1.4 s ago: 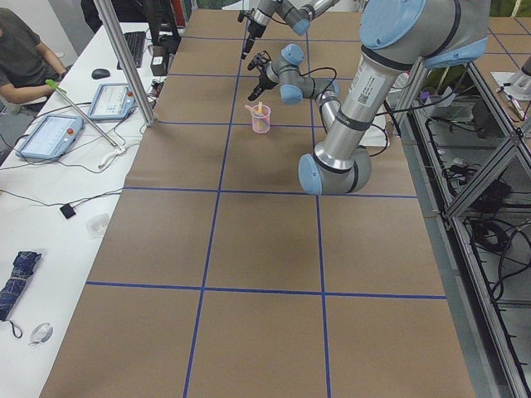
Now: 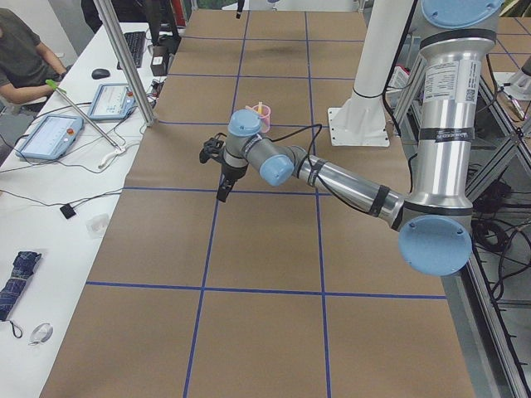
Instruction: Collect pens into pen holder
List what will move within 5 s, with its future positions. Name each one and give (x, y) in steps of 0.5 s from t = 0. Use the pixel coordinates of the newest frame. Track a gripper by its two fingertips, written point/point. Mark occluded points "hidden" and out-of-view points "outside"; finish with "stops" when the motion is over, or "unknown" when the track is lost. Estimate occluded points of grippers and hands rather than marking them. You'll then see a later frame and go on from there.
robot's left gripper: (222, 201)/(234, 182) (223, 244)/(234, 221) (230, 266)/(238, 239) (226, 270)/(235, 244) (222, 280)/(233, 254) (230, 284)/(238, 257) (236, 267)/(241, 240) (236, 265)/(241, 237) (232, 272)/(240, 245) (239, 275)/(248, 248) (244, 272)/(252, 245)
robot's right gripper: (238, 20)/(238, 15) (242, 17)/(241, 11) (247, 17)/(246, 11) (248, 19)/(247, 13) (250, 20)/(249, 14) (252, 17)/(251, 11) (254, 17)/(253, 10) stops

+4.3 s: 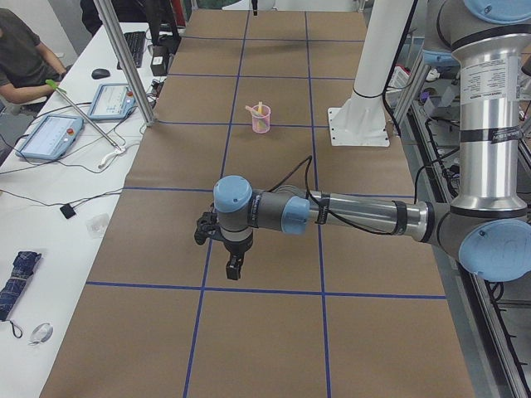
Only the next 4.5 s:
robot's left gripper: (237, 276)/(245, 249) (242, 271)/(251, 245) (245, 274)/(253, 247) (248, 267)/(256, 240) stops

